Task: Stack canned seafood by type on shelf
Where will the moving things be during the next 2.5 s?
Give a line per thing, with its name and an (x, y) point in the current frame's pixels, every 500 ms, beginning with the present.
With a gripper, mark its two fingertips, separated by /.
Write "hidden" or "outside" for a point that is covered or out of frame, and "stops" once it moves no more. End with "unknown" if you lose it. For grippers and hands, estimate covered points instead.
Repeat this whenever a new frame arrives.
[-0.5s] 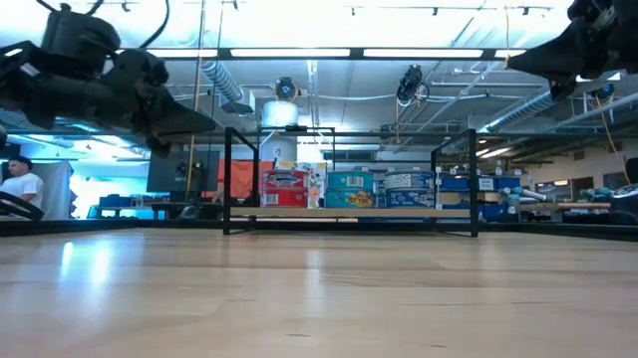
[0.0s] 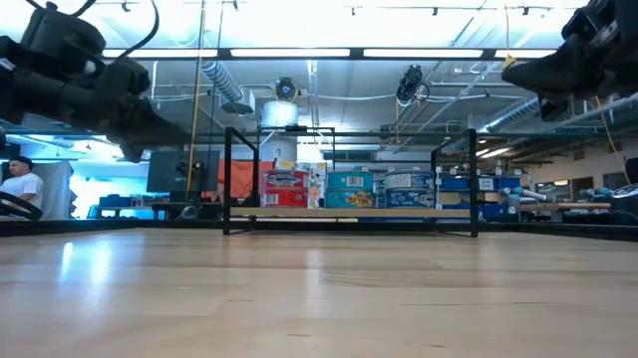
robot's left gripper: (194, 140)/(194, 140) (167, 132)/(167, 132) (181, 115)/(181, 115) stops
robot's right gripper: (502, 80)/(502, 80) (491, 101)/(491, 101) (490, 103)/(490, 103) (488, 107)/(487, 107) stops

